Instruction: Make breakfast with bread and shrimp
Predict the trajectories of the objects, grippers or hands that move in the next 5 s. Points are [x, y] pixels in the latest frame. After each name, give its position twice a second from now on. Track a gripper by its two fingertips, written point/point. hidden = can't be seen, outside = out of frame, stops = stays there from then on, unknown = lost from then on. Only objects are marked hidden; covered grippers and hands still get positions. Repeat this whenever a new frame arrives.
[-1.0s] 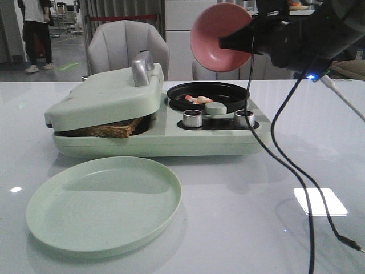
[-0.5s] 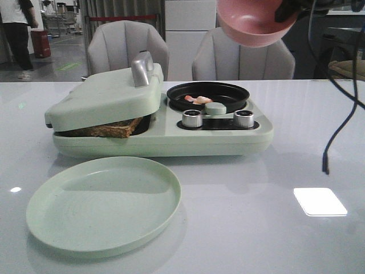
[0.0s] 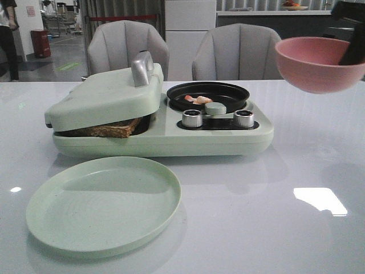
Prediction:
pink bowl: [322, 64] [336, 123] [323, 142] stops
black robot gripper: [339, 68]/[350, 72] [358, 122]/[364, 127] [340, 142]/[362, 144] [355, 67]/[364, 69] outside outside outside outside outside outside outside

